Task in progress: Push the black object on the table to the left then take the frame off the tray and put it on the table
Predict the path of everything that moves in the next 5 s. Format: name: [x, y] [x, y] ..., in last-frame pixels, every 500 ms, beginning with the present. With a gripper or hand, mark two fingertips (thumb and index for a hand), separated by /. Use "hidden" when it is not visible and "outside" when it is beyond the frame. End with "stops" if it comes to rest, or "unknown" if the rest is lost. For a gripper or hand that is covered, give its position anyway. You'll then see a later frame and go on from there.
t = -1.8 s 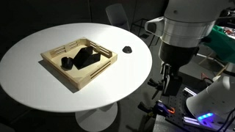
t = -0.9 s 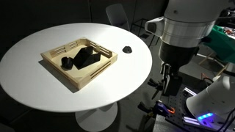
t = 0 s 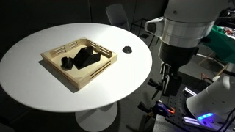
gripper: [163, 74]/[165, 94] [150, 65]/[148, 81] [140, 50]/[133, 60] [142, 40]/[133, 46] [145, 34]/[136, 37] [142, 36]/[133, 39] [138, 33]/[128, 36] [143, 34]/[133, 36] [144, 37]/[134, 39] [142, 43]/[132, 45] [138, 47]/[129, 49]

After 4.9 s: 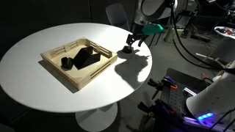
gripper: [139, 46]/[130, 49] [134, 45]/[125, 48] [133, 48]/[124, 51] [135, 51]/[126, 55] [135, 54]/[129, 56] [132, 55]/[132, 55] [133, 55]/[133, 55] [133, 53]/[133, 53] [132, 52]/[132, 52] [133, 54]/[132, 54] [131, 51]/[130, 51]

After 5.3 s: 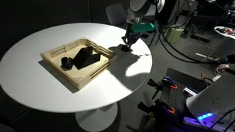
small black round part: [126, 48] [125, 47] [125, 47] [123, 46] [121, 46] [119, 45] [117, 45] [114, 44] [111, 44] [107, 44] [105, 43]
human hand: [221, 67]/[220, 71] [220, 67]/[218, 70] [218, 66]/[216, 69] [217, 68]/[214, 70] [216, 69]/[212, 71] [215, 70]/[211, 72] [213, 71]/[210, 74] [210, 72]/[206, 75] [208, 74]/[203, 76] [206, 74]/[202, 77] [206, 75]/[202, 77]
gripper: [129, 49]/[129, 49] [129, 50]/[129, 50] [130, 48]/[130, 48] [129, 46]/[129, 46] [128, 47]/[127, 47] [125, 45]/[125, 45] [123, 45]/[122, 45] [120, 45]/[120, 45] [116, 43]/[116, 43] [112, 43]/[112, 43] [111, 43]/[111, 43]

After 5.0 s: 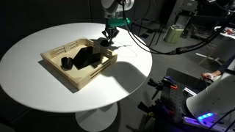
gripper: [111, 43]/[111, 43] [111, 43]/[110, 43] [119, 42]/[119, 42] [134, 38]/[130, 39] [143, 34]/[132, 38] [141, 34]/[129, 38] [135, 35]/[124, 39] [127, 35]/[117, 40] [124, 35]/[113, 40] [124, 36]/[113, 40] [114, 38]/[104, 43]

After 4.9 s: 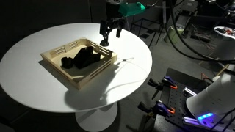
black angular frame: [86, 58] [86, 58] [86, 58] [86, 58] [86, 58] [86, 58] [86, 58] [89, 55] [88, 51] [86, 38] [92, 25]
gripper: [118, 37]/[107, 42] [106, 42]/[98, 48] [104, 44]/[99, 51] [98, 44]/[96, 53] [91, 49]/[89, 58] [95, 51]/[94, 60] [97, 56]/[97, 62] [97, 58]/[97, 59] [95, 56]/[95, 57] [91, 44]/[90, 45] [96, 29]/[95, 29]

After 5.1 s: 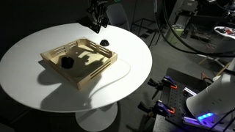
black angular frame: [94, 23] [104, 26] [117, 30] [128, 36] [130, 37] [132, 39] [130, 40] [130, 41] [131, 48] stops
gripper: [97, 28]/[96, 29] [104, 31]/[103, 31] [113, 35]/[112, 35] [124, 40]/[122, 40] [128, 44]/[127, 44] [128, 43]/[127, 43] [126, 45]/[125, 45] [126, 46]/[125, 46] [130, 47]/[125, 47] [133, 45]/[121, 44] [129, 38]/[115, 37]

